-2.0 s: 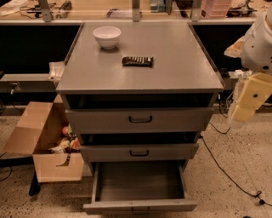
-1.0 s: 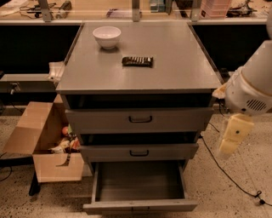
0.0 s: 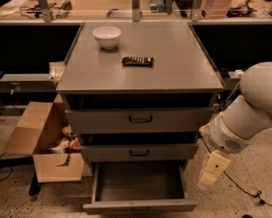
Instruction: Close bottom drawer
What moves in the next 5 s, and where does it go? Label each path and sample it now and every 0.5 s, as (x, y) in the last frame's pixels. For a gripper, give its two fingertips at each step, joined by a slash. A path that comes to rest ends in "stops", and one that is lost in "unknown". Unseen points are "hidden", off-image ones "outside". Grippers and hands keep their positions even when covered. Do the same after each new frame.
robot gripper with yellow fingers: (203, 188)/(201, 183) (189, 196)/(187, 191) (176, 205)/(174, 201) (168, 211)/(166, 208) (163, 214)/(161, 212) (159, 216)/(157, 216) (159, 216)/(158, 216) (162, 216)/(160, 216) (164, 215)/(161, 212) (165, 215)/(162, 212) (166, 215)/(163, 212)

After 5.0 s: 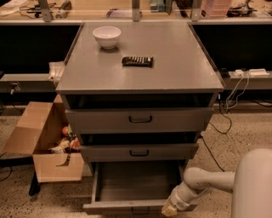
robot gripper with yellow fingers: (166, 215)/(163, 212) (167, 216)/(164, 214) (168, 216)/(165, 214) (168, 216)/(165, 214) (168, 216)/(165, 214) (168, 216)/(165, 213) (168, 216)/(165, 213) (168, 216)/(165, 213) (168, 216)/(165, 213) (167, 216)/(164, 214) (164, 216)/(161, 216)

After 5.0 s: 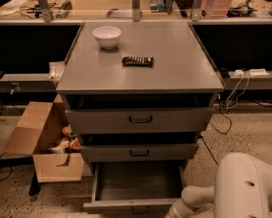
robot gripper with yellow fingers: (164, 216)/(161, 216) (162, 216)/(160, 216) (161, 216)/(159, 216) (161, 216)/(160, 216) (162, 216)/(161, 214) (162, 216)/(161, 212) (162, 214)/(161, 211) (161, 213)/(161, 210) (161, 212)/(161, 208) (161, 210)/(161, 207) (162, 207)/(162, 204)

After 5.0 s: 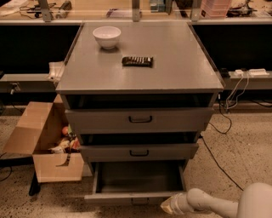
grey drawer with black handle: (139, 182) (139, 181) (139, 180) (139, 179) (139, 178) (139, 177) (139, 176) (139, 175) (139, 174) stops
robot gripper with yellow fingers: (162, 207)/(162, 204) (162, 205)/(162, 202) (162, 203)/(162, 200) (161, 201)/(161, 198) (160, 199)/(160, 196) (160, 196)/(159, 194) (160, 195)/(159, 192) (159, 193)/(159, 189) (160, 190)/(159, 187) (160, 188)/(160, 184) (161, 186)/(160, 182)

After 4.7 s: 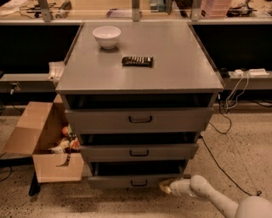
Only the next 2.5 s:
robot gripper with yellow fingers: (161, 187)/(160, 184) (161, 185)/(160, 182) (162, 184)/(161, 180) (162, 182)/(161, 179) (162, 181)/(161, 177) (162, 180)/(162, 176)

